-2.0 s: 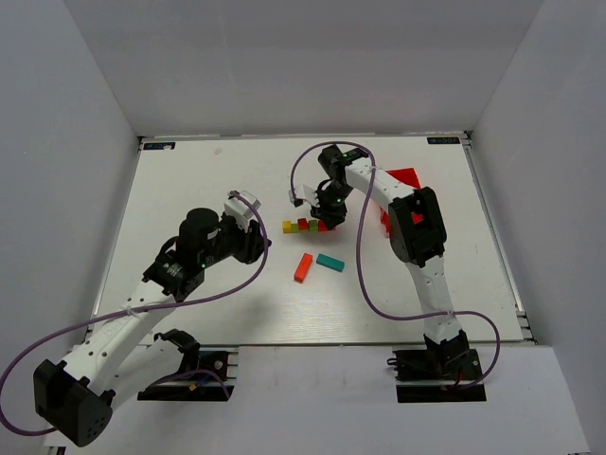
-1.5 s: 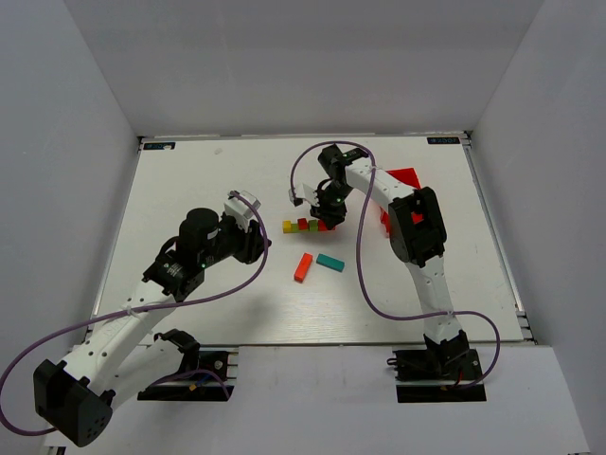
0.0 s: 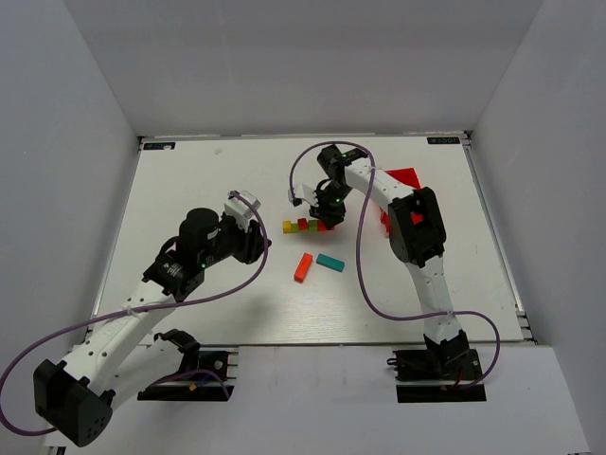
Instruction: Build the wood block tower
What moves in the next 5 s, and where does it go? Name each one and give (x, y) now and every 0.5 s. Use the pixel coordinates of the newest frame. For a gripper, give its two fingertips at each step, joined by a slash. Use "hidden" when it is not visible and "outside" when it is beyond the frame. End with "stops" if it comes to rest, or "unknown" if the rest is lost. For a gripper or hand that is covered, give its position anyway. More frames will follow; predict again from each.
robot's right gripper: (327, 228)/(326, 222) (327, 228)/(325, 222) (327, 230)/(325, 220) (327, 236)/(323, 214) (328, 233)/(324, 210) (333, 222)/(336, 194) (337, 260)/(338, 255) (326, 269)/(331, 257) stops

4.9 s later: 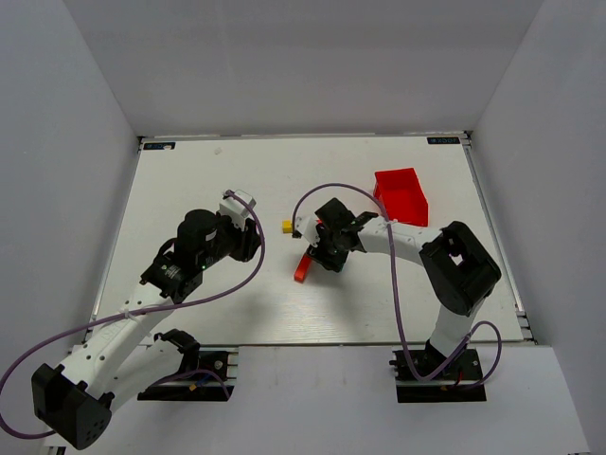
long teal block: hidden (330, 262) hidden (323, 206) (324, 211) (323, 216) (322, 218) stops
robot's right gripper: (326, 267)/(331, 255) (329, 264)/(331, 258) (330, 227)/(332, 219) (319, 201)/(320, 194) (324, 213)/(323, 206) (322, 220)/(321, 213) stops

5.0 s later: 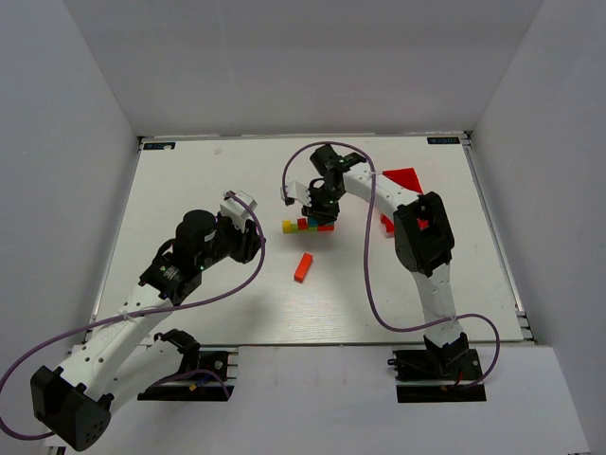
robot's left gripper: (256, 232)/(265, 239) (256, 232)/(265, 239) (256, 232)/(265, 239) (256, 232)/(265, 239) (256, 232)/(265, 239) (256, 232)/(265, 239) (256, 232)/(265, 239) (250, 228)/(250, 228) (239, 224)/(244, 226) stops
robot's right gripper: (320, 224)/(319, 218) (320, 226)/(320, 220) (320, 226)/(319, 219) (320, 226)/(319, 219) (320, 226)/(319, 218) (321, 234)/(319, 212) (326, 228)/(324, 201) (325, 248)/(325, 248) (315, 275)/(305, 257) (308, 268)/(297, 251) (306, 266)/(296, 251)

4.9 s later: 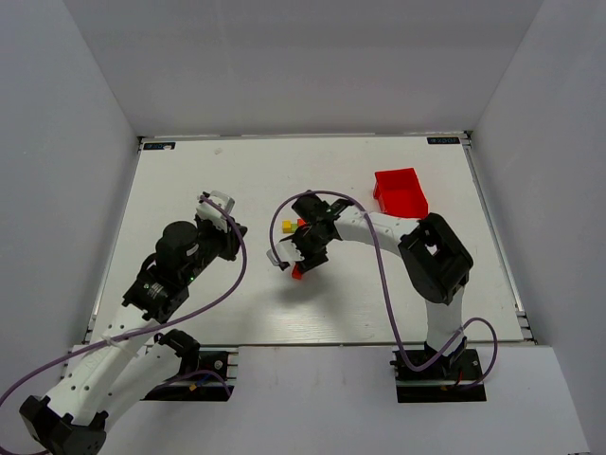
long red block: (302, 265) (301, 266) (300, 265) (318, 240) (322, 219) (319, 213) (316, 214) stops
robot's right gripper: (306, 266)/(296, 251) (306, 267)/(299, 257) (304, 266)/(300, 260) (318, 242)/(315, 233) (326, 219)/(324, 211) (321, 217)/(320, 209) (319, 217)/(318, 210) (317, 222)/(316, 215) stops

